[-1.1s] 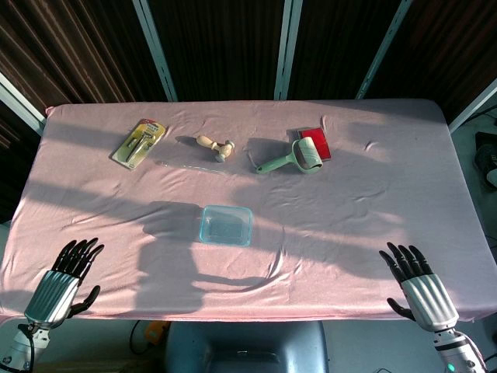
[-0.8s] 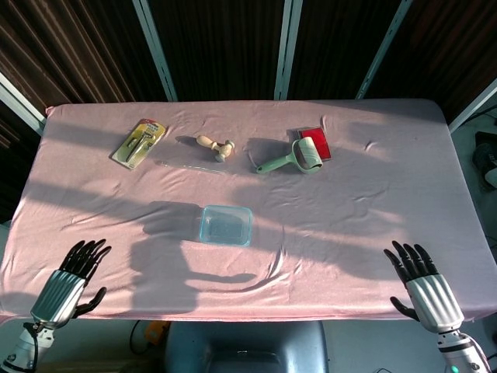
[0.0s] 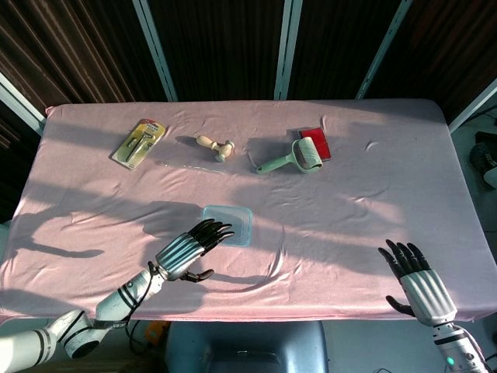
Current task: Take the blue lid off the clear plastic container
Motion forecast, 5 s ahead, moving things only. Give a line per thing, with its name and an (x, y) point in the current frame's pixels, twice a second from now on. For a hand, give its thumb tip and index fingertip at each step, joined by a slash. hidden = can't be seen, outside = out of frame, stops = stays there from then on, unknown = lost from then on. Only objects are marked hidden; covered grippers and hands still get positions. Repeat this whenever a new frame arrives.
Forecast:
blue plastic lid: (226, 225) (226, 225) (226, 224) (226, 222) (229, 226) (235, 233) stops
clear plastic container: (226, 227) (226, 227) (226, 226) (226, 224) (229, 228) (235, 235) stops
left robot hand: (214, 270)/(235, 233) (224, 249)/(243, 213) (221, 245)/(241, 210) (217, 241)/(236, 205) (221, 245)/(239, 208) (226, 252)/(245, 216) stops
right robot hand: (386, 296)/(378, 248) (387, 296)/(379, 247) (387, 297)/(379, 248) (386, 297)/(378, 248) (359, 289)/(345, 246) (309, 277)/(293, 247) (269, 269)/(259, 252) (256, 265)/(249, 251) (249, 262)/(243, 250) (251, 260)/(246, 247) (253, 258)/(248, 245)

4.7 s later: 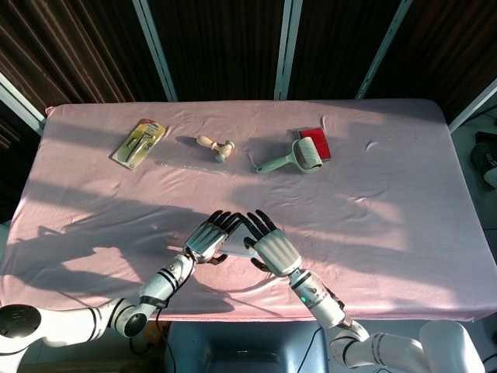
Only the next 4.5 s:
blue plastic lid: (235, 235) (235, 235) (235, 235) (235, 235) (236, 234) (237, 230) (247, 224) (275, 208) (306, 211) (302, 219)
clear plastic container: (235, 238) (235, 238) (235, 239) (235, 240) (235, 240) (237, 240) (242, 246) (245, 249) stops
left robot hand: (227, 255)/(244, 218) (227, 255)/(244, 219) (226, 257)/(243, 221) (226, 259)/(244, 223) (228, 260)/(245, 222) (226, 256)/(243, 217) (222, 251)/(236, 213) (212, 246)/(226, 209) (191, 245)/(204, 208) (158, 270)/(171, 232)
right robot hand: (252, 259)/(247, 246) (253, 257)/(248, 245) (249, 254)/(246, 244) (246, 251)/(244, 244) (248, 248)/(246, 243) (254, 242)/(253, 237) (267, 235)/(267, 230) (297, 225)/(297, 221) (323, 225)/(324, 220) (325, 256)/(307, 216)

